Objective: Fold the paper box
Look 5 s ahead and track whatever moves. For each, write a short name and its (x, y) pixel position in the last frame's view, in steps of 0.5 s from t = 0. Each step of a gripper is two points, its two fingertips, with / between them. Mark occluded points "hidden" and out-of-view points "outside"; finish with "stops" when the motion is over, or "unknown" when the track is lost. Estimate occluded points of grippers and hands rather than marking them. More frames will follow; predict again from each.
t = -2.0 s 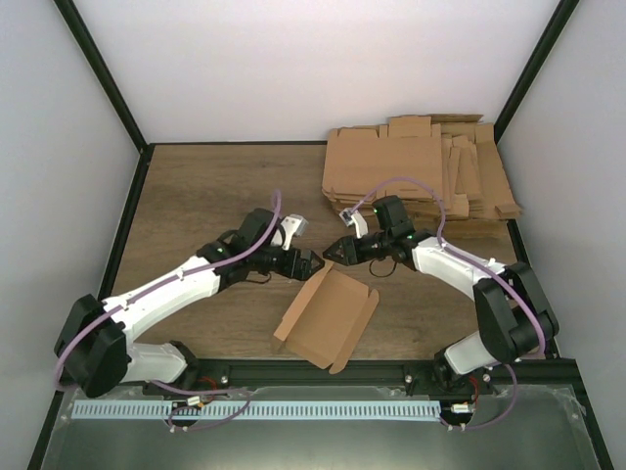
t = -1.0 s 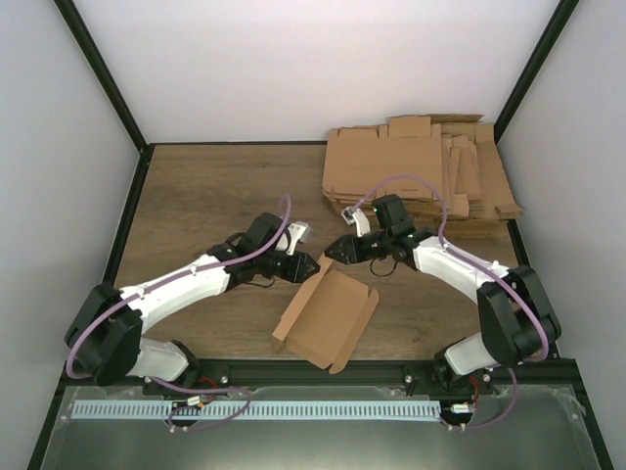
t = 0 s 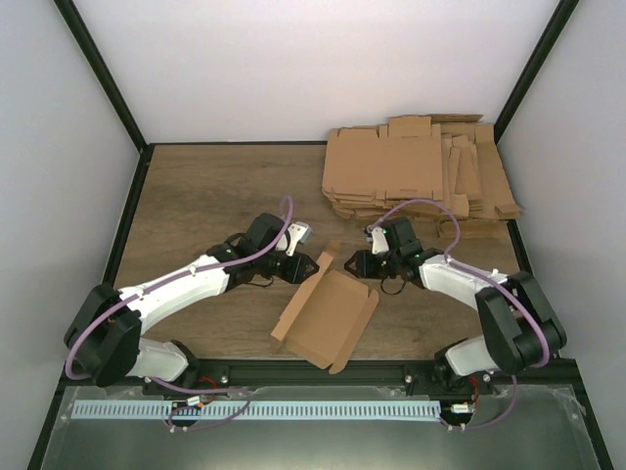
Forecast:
brown cardboard box blank: (324, 310) (323, 308) (317, 304) (322, 307) (327, 310) (326, 312) (324, 313) (324, 312) (322, 300) (319, 299) (314, 299)
robot's left gripper: (309, 265)/(317, 269) (307, 264)/(316, 268) (294, 255)/(304, 258) (288, 252)/(299, 255) (280, 259)/(291, 261) (282, 264)/(297, 266) (262, 272)/(279, 274) (268, 280)/(275, 282) (273, 264)/(274, 264) (276, 261)/(276, 262) (272, 257)/(272, 257)
robot's right gripper: (346, 266)/(357, 267) (340, 267)/(350, 269) (334, 265)/(343, 266) (328, 256)/(341, 258) (324, 257)/(334, 259) (329, 261)/(333, 261) (331, 260)/(334, 260) (334, 262)/(338, 262) (335, 259)/(347, 259) (330, 259)/(344, 259) (331, 258)/(337, 257)

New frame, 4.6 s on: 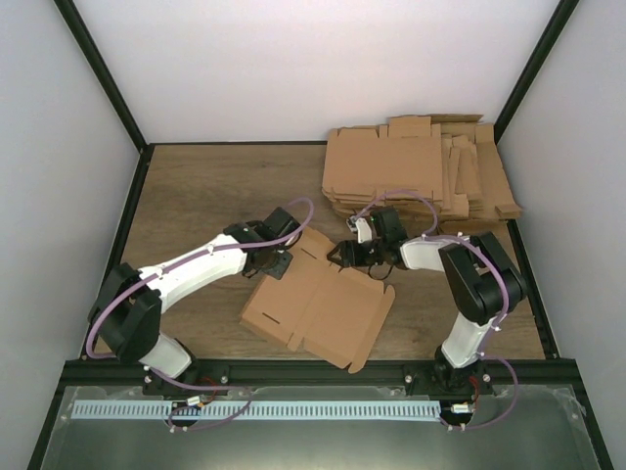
brown cardboard box blank: (318, 300) (314, 299) (313, 298) (316, 296) (318, 294) (319, 292) (318, 291) (312, 295) (295, 287) (286, 279) (283, 274)
robot's left gripper: (274, 260)/(274, 261) (272, 255)/(273, 255) (282, 251)/(283, 251) (295, 250)/(295, 250) (297, 245)/(298, 245) (298, 244)/(299, 245) (298, 244)/(298, 245) (298, 244)/(299, 245) (293, 224)/(315, 242) (271, 221)/(292, 226) (274, 226)/(291, 230)
robot's right gripper: (329, 257)/(343, 256) (329, 259)/(335, 258) (325, 267)/(330, 265) (329, 268)/(336, 266) (334, 258)/(345, 256) (338, 224)/(357, 220) (333, 226)/(344, 222) (333, 231)/(336, 229) (337, 235)/(337, 235) (333, 232)/(333, 232) (333, 238)/(333, 237)

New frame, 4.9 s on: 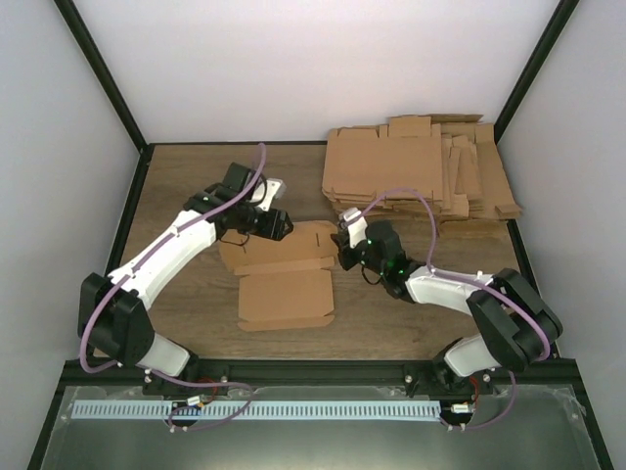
brown cardboard box blank: (283, 273) (284, 277) (284, 279) (284, 280) (290, 286) (305, 294) (321, 298) (331, 303) (337, 304) (340, 306) (320, 306)
robot's left gripper: (274, 223)/(291, 228) (236, 198)/(261, 196) (245, 206)/(269, 206) (252, 230)/(272, 230) (260, 239)/(276, 240) (271, 247)/(286, 251) (278, 254)/(293, 258) (286, 258)/(301, 264) (296, 258)/(312, 264) (297, 255)/(314, 260) (297, 246)/(317, 250)
robot's right gripper: (332, 236)/(333, 235) (333, 238)/(334, 238) (330, 238)/(331, 238) (326, 235)/(327, 235) (324, 235)/(325, 234) (323, 235)/(323, 235) (322, 240)/(323, 239) (323, 247)/(324, 246) (328, 249)/(329, 249) stops

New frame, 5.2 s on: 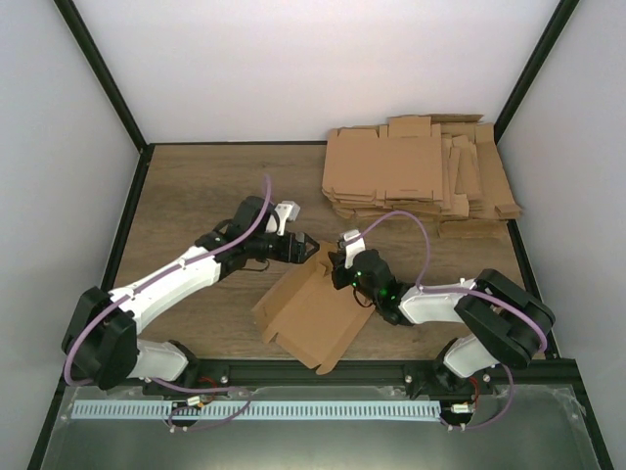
robot's left gripper: (298, 243)/(319, 247) (299, 240)/(319, 243) (299, 237)/(317, 239) (302, 240)/(318, 241) (303, 242)/(319, 243) (304, 243)/(319, 243) (306, 245)/(319, 245) (305, 248)/(317, 248) (304, 251)/(316, 253) stops
robot's right gripper: (329, 254)/(331, 254) (328, 255)/(330, 254) (328, 255)/(330, 254) (328, 255)/(330, 254) (328, 255)/(330, 254) (328, 255)/(330, 254) (328, 255)/(329, 254) (323, 259)/(324, 258) (323, 262)/(325, 261) (322, 265)/(324, 264) (322, 267)/(324, 266)

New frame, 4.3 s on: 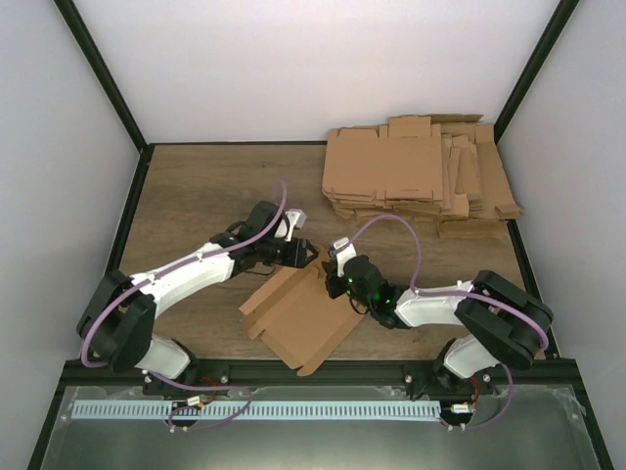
brown cardboard box blank: (303, 309) (303, 310) (303, 311) (303, 314) (304, 317) (299, 315) (282, 307) (270, 300) (270, 300) (272, 302) (278, 308)
robot's left gripper: (304, 252)/(316, 254) (305, 254)/(317, 257) (303, 254)/(316, 257) (299, 258)/(312, 263) (300, 260)/(313, 265) (301, 258)/(321, 266) (293, 245)/(322, 252) (270, 225)/(294, 226) (251, 220)/(273, 219) (279, 245)/(294, 244) (291, 253)/(303, 252)

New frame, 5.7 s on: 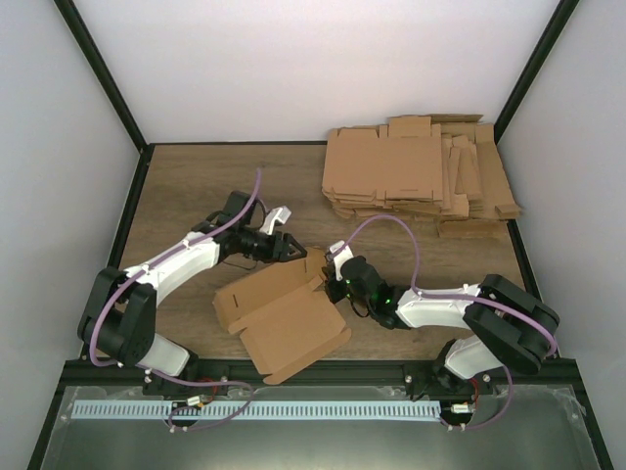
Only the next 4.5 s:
brown cardboard box blank: (284, 312) (279, 309) (278, 310) (285, 314) (301, 322) (312, 327) (316, 334) (305, 339) (280, 334) (280, 332)
robot's left gripper: (296, 254)/(306, 254) (284, 240)/(302, 237) (287, 248)/(298, 244) (292, 255)/(302, 252) (295, 259)/(306, 257) (300, 261)/(309, 260) (305, 263)/(314, 263) (305, 266)/(314, 267) (298, 261)/(312, 261) (275, 250)/(287, 247)
robot's right gripper: (323, 269)/(324, 269) (323, 269)/(323, 269) (323, 269)/(323, 269) (323, 269)/(323, 269) (323, 269)/(323, 269) (324, 272)/(324, 272) (323, 277)/(324, 277) (316, 287)/(317, 287) stops

